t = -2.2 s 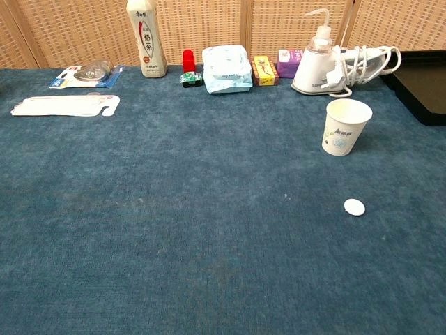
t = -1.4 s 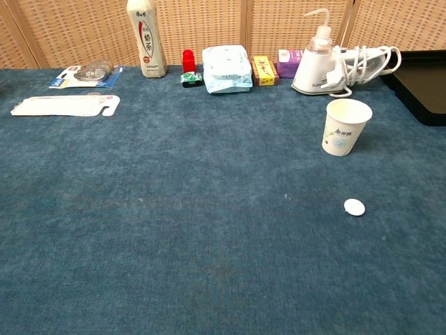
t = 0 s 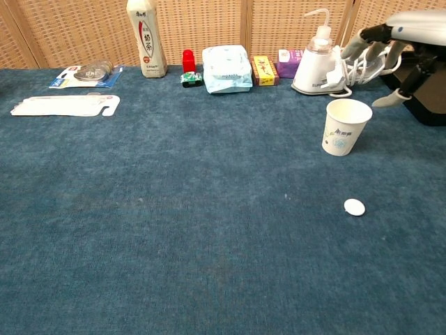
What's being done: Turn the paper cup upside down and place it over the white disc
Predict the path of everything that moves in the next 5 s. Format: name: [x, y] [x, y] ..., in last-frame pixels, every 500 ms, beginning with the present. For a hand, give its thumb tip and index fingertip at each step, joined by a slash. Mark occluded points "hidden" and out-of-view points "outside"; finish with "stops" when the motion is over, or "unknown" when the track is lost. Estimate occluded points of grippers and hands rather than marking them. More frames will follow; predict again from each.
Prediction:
white paper cup: [346, 126] [346, 126] [346, 126] [346, 127] [346, 127] [346, 126] [346, 127] [338, 122] [329, 129] [342, 143] [352, 150]
five-fingered robot hand: [374, 105]/[343, 57] [359, 115]/[332, 82] [354, 122]/[331, 91] [356, 121]/[335, 92] [357, 122]/[335, 91] [357, 124]/[333, 91] [354, 129]/[335, 99] [347, 122]/[336, 96] [341, 130]/[333, 102] [359, 144]/[341, 113] [368, 151]/[340, 120]

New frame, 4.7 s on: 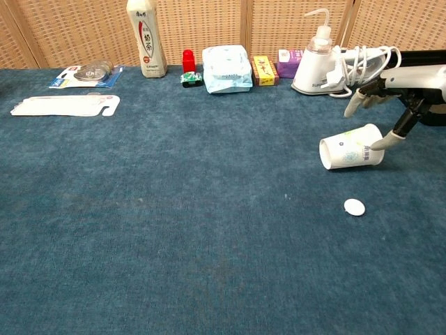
white paper cup: [353, 147] [352, 152] [349, 151] [351, 156] [351, 156] [348, 152] [342, 143] [332, 140] [329, 155] [342, 171] [353, 183]
five-fingered robot hand: [371, 147]/[347, 115] [366, 154]/[336, 124] [358, 149]/[330, 117] [352, 162]/[329, 130] [346, 166]/[328, 138] [338, 164]/[325, 139] [329, 152]/[320, 127] [323, 138]/[317, 111] [327, 146]/[320, 118] [344, 163]/[334, 134] [358, 177]/[343, 148]

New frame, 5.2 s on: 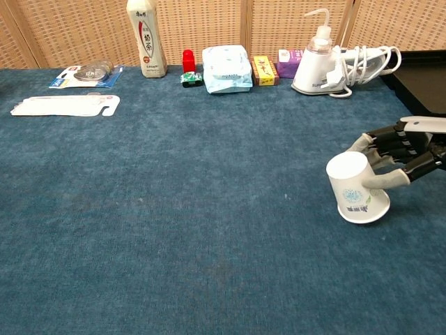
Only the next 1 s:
white paper cup: [358, 188] [365, 190] [372, 198]
five-fingered robot hand: [363, 183]/[347, 153] [382, 149]/[365, 126] [406, 109]/[398, 97]

